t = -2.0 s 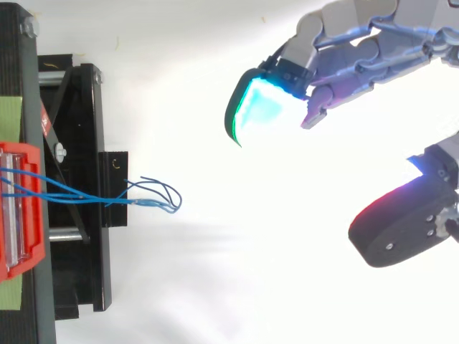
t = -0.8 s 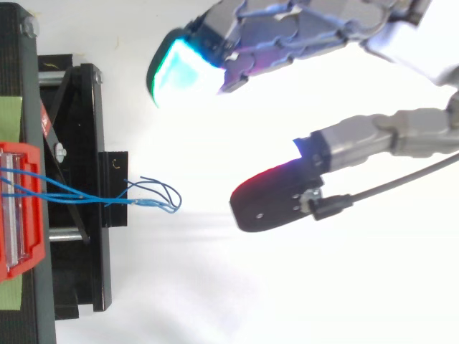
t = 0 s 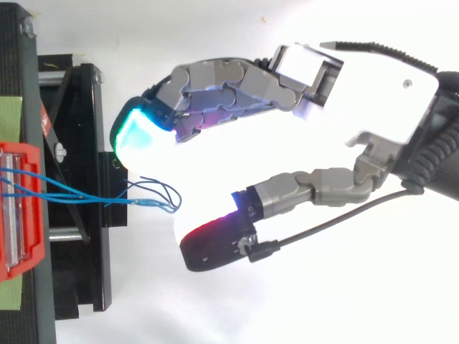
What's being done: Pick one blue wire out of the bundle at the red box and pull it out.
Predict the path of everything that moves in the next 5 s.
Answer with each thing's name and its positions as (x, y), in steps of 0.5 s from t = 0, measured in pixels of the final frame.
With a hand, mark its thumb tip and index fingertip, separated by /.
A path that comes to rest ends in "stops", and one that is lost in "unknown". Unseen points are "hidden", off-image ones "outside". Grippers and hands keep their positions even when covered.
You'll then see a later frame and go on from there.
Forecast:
blue wire: (108, 200) (108, 200) (106, 203) (104, 206) (103, 208) (102, 210) (101, 211) (100, 212) (99, 215) (98, 219) (107, 233)
blue wire: (105, 200) (105, 200) (103, 202) (101, 205) (100, 207) (99, 209) (98, 209) (97, 210) (96, 213) (95, 216) (104, 230)
blue wire: (102, 201) (102, 201) (100, 203) (99, 207) (98, 210) (97, 212) (97, 212) (96, 214) (94, 217) (94, 221) (98, 238)
robot hand with glowing fingertips: (178, 229)/(136, 171) (170, 238)/(133, 184) (160, 246)/(127, 199) (156, 244)/(128, 207) (155, 237)/(136, 211) (152, 235)/(138, 214) (145, 238)/(132, 216) (143, 241)/(127, 219) (142, 240)/(127, 224) (141, 238)/(129, 230) (161, 259)/(151, 255)

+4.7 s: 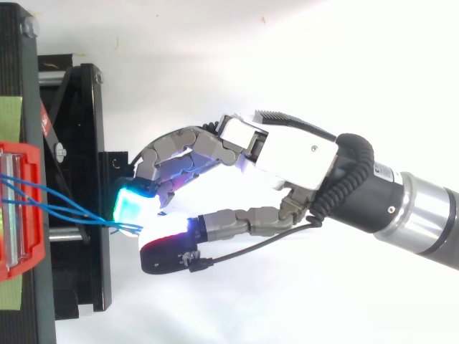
blue wire: (98, 221) (113, 242) (125, 246) (136, 246) (141, 256) (141, 256) (142, 256) (144, 256) (145, 262) stops
blue wire: (95, 217) (110, 238) (122, 239) (133, 234) (138, 243) (139, 242) (140, 241) (142, 241) (143, 242) (143, 239) (143, 238)
blue wire: (93, 222) (102, 249) (101, 241) (99, 224) (95, 228) (94, 226) (93, 224) stops
robot hand with glowing fingertips: (141, 237)/(131, 232) (175, 273)/(165, 270) (199, 275)/(191, 274) (221, 269)/(214, 268) (230, 286)/(223, 282) (231, 284)/(225, 281) (232, 283)/(227, 280) (231, 281)/(229, 278) (228, 280)/(231, 280) (218, 269)/(232, 279) (229, 287)/(233, 279)

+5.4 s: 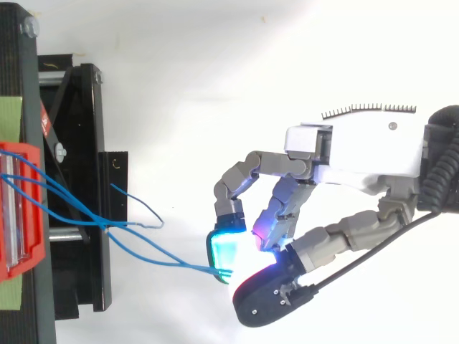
blue wire: (146, 259) (146, 254) (146, 251) (148, 252) (150, 254) (151, 257) (151, 262) (151, 262) (151, 259) (151, 256) (153, 248)
blue wire: (143, 238) (143, 231) (143, 229) (144, 231) (146, 233) (146, 237) (146, 240) (146, 241) (133, 231) (82, 191) (91, 193)
robot hand with glowing fingertips: (231, 285)/(233, 280) (229, 283)/(232, 282) (228, 285)/(231, 283) (234, 286)/(235, 283) (239, 288)/(238, 282) (243, 289)/(237, 283) (245, 290)/(232, 285) (235, 282)/(233, 286) (246, 296)/(238, 286) (245, 291)/(241, 281) (246, 274)/(243, 266)

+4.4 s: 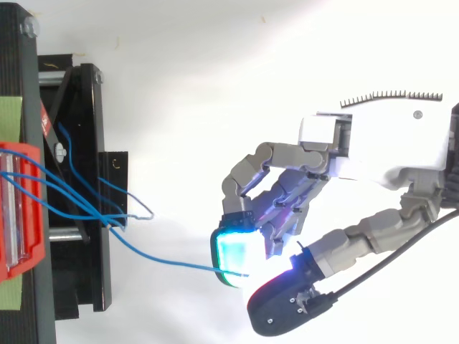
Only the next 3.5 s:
blue wire: (151, 257) (152, 249) (154, 241) stops
blue wire: (80, 191) (89, 192) (99, 194) (110, 197) (105, 199) stops
blue wire: (84, 215) (86, 215) (87, 216) (97, 215) (92, 216) stops
robot hand with glowing fingertips: (245, 295)/(240, 285) (246, 277)/(242, 269) (247, 260)/(245, 253) (246, 251)/(245, 244) (243, 254)/(241, 246) stops

